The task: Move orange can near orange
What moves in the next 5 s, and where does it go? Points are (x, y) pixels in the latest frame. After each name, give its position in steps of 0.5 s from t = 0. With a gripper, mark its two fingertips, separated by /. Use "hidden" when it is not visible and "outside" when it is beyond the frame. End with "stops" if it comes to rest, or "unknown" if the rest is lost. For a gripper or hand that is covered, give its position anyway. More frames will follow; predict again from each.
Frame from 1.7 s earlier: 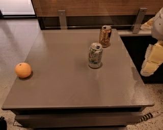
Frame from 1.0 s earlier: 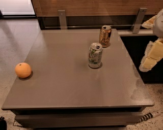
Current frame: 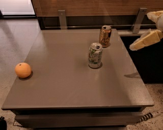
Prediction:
robot gripper with yellow fingers: (131, 48)/(148, 14) (124, 42)/(141, 15) (120, 40)/(137, 17) (117, 40)/(134, 19) (114, 38)/(131, 21) (112, 38)/(129, 23) (109, 37)/(125, 24) (104, 38)/(119, 24) (101, 38)/(113, 26) (100, 37)/(108, 28) (99, 36)/(105, 29)

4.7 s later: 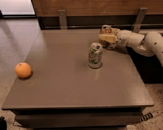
orange soda can: (105, 36) (105, 36) (104, 35) (104, 34) (105, 28) (105, 21) (102, 16) (95, 15) (86, 18) (78, 21) (73, 24)
robot gripper with yellow fingers: (99, 37)/(106, 29) (99, 36)/(105, 29) (98, 35)/(104, 29) (98, 33)/(104, 27) (99, 28)/(105, 22) (98, 21)/(105, 14) (95, 15)/(102, 8) (87, 14)/(96, 6) (77, 18)/(87, 8) (68, 22)/(78, 11) (63, 25)/(73, 14)

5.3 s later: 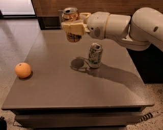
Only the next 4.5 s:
orange soda can: (72, 25) (63, 38) (57, 47) (53, 54) (49, 61) (45, 62) (43, 64) (41, 65) stops
robot gripper with yellow fingers: (62, 25)/(72, 15) (52, 39)/(64, 27) (46, 48)/(58, 36) (42, 56)/(53, 43) (38, 63)/(48, 50) (34, 65)/(45, 52) (32, 66)/(42, 53) (30, 67)/(40, 54) stops

